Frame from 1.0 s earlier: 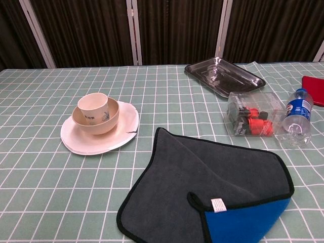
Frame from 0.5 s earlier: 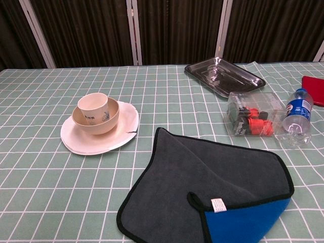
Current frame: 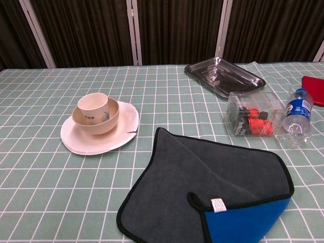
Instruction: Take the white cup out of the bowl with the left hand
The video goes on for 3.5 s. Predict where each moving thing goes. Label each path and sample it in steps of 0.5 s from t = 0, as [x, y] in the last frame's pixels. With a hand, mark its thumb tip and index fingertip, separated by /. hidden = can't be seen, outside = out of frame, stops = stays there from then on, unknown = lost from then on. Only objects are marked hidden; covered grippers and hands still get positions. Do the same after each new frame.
white paper cup: [95, 110] [95, 110] [95, 110] [98, 108] [81, 97] [34, 73] [25, 100] [29, 115]
left robot hand: outside [26, 103]/[33, 76] [71, 110]/[74, 95] [91, 111]/[93, 101] [69, 98]/[72, 91] [19, 74]/[21, 65] [10, 102]/[13, 93] [13, 126]/[23, 107]

